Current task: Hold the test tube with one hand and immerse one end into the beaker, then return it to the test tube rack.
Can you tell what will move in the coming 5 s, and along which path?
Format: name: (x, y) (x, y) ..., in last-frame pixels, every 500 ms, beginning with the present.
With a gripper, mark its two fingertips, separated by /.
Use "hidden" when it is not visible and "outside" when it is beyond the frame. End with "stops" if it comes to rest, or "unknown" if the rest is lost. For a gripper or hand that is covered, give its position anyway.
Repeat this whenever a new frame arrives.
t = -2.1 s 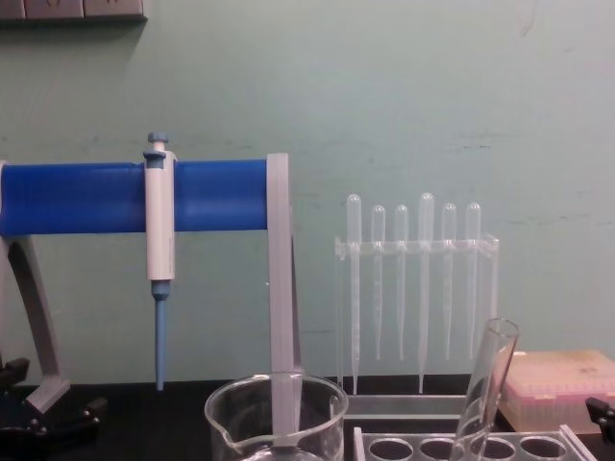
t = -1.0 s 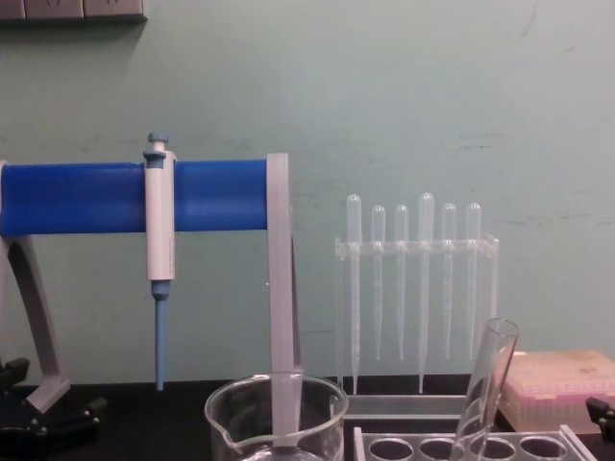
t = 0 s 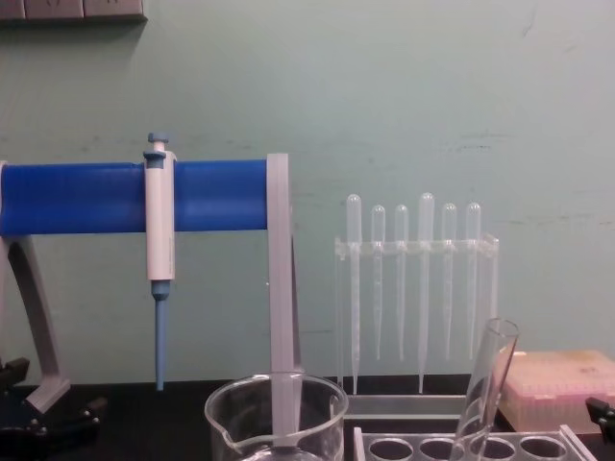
glass test tube: (468, 449) (468, 449) (468, 449) (468, 449) (468, 449) (468, 449) (468, 449) (468, 449) (468, 449) (468, 449) (469, 436)
robot's right gripper: (597, 410)/outside (597, 390)/outside (613, 343)/outside (607, 412)/outside (556, 427)/(580, 371) (508, 416)/(532, 356) (456, 410)/(486, 353) (436, 401)/(472, 345) (437, 396)/(468, 347) (447, 381)/(461, 358) (452, 376)/(461, 362)

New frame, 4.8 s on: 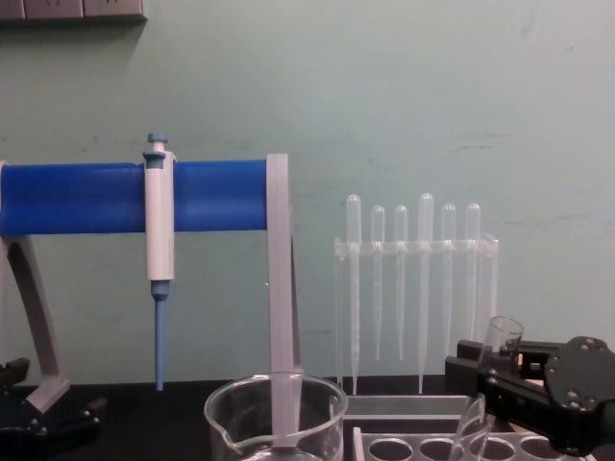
glass test tube: (469, 446) (470, 422) (463, 370) (451, 297) (441, 241) (439, 236) stops
robot's right gripper: (452, 376)/(461, 362) (451, 347)/(459, 333) (438, 285)/(446, 273) (430, 215)/(438, 206) (414, 161)/(422, 154) stops

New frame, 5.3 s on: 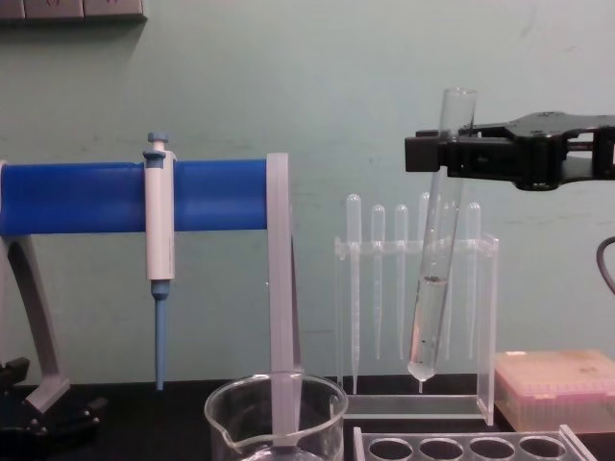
glass test tube: (439, 236) (439, 236) (439, 236) (437, 226) (436, 215) (367, 208) (299, 248) (285, 321) (282, 376) (283, 404) (288, 420)
robot's right gripper: (415, 158)/(423, 151) (415, 158)/(423, 151) (415, 158)/(423, 151) (415, 159)/(423, 151) (415, 150)/(423, 143) (344, 119)/(353, 113) (256, 161)/(266, 154) (256, 237)/(267, 228) (245, 299)/(256, 286) (250, 329)/(261, 315) (254, 353)/(265, 338)

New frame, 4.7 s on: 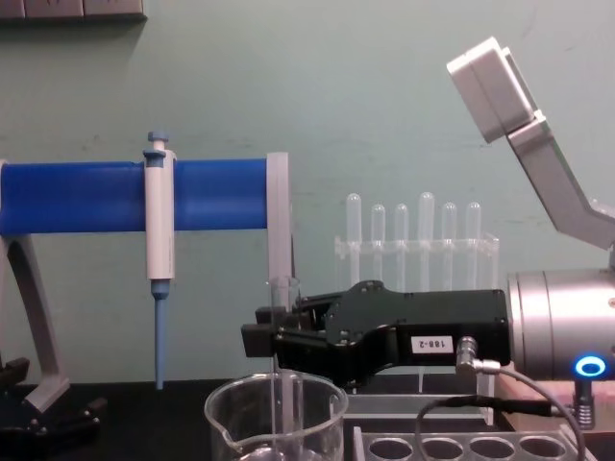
robot's right gripper: (253, 340)/(263, 326) (256, 352)/(266, 338) stops

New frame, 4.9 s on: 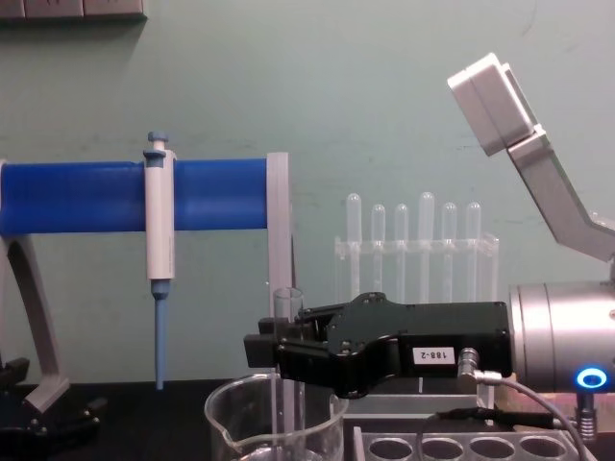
glass test tube: (288, 423) (288, 423) (288, 423) (290, 393) (292, 344) (295, 294) (350, 256) (440, 226) (453, 266) (466, 307) (476, 341)
robot's right gripper: (255, 351)/(266, 337) (255, 351)/(266, 337) (255, 351)/(266, 337) (255, 351)/(266, 337) (254, 333)/(265, 320) (255, 244)/(266, 233) (304, 121)/(313, 114) (410, 143)/(417, 134) (462, 200)/(468, 188) (458, 235)/(464, 223) (454, 263)/(460, 250)

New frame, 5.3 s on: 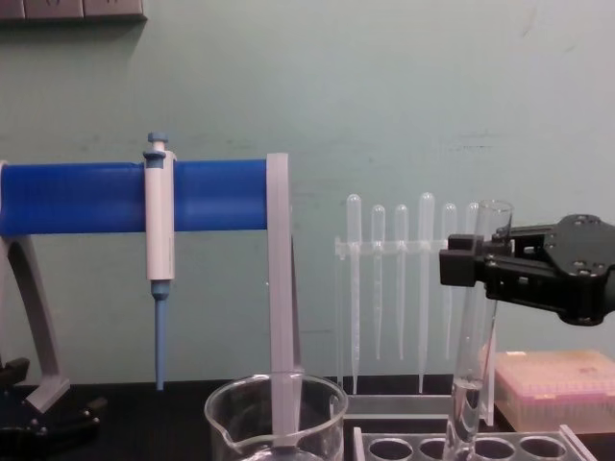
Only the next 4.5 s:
glass test tube: (473, 347) (471, 376) (463, 393) (466, 405) (466, 416) (464, 427) (463, 437) (463, 444) (466, 449) (465, 449)
robot's right gripper: (449, 270)/(455, 257) (445, 298)/(452, 284) (436, 318)/(443, 304) (440, 330)/(447, 315) (444, 354)/(450, 339) (445, 367)/(452, 350) (442, 371)/(449, 355) (438, 374)/(445, 358) (429, 385)/(446, 347) (425, 303)/(458, 239)

